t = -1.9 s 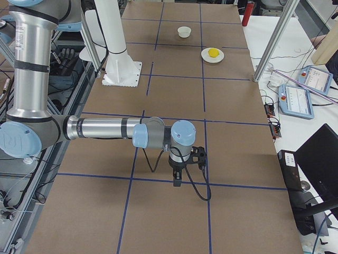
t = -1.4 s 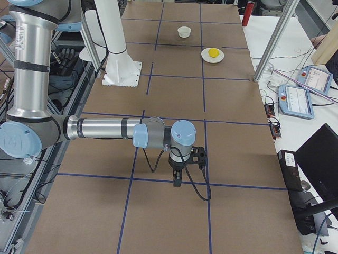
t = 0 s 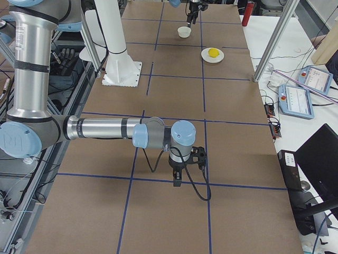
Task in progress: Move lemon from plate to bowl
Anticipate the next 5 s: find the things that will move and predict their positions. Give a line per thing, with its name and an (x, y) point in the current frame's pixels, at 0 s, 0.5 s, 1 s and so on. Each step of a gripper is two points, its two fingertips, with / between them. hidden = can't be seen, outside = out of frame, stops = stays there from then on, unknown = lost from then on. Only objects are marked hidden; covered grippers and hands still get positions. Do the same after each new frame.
yellow lemon: (213, 52) (213, 52) (213, 52) (213, 52) (213, 52) (214, 53) (206, 44) (196, 33) (186, 28) (185, 28) (184, 30)
robot's left gripper: (193, 26)/(189, 29) (200, 40)/(194, 44) (211, 44)/(206, 50) (215, 48)/(211, 54) (215, 51)/(211, 56) (214, 53)/(211, 58) (212, 47)/(209, 51) (194, 33)/(191, 36) (186, 29)/(183, 32) stops

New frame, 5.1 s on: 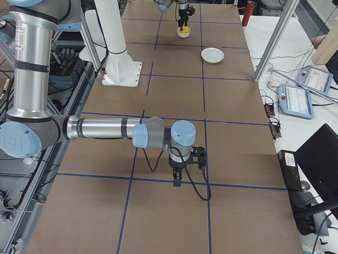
robot's left gripper: (185, 28)/(181, 32) (187, 14)/(183, 18) outside outside outside stops

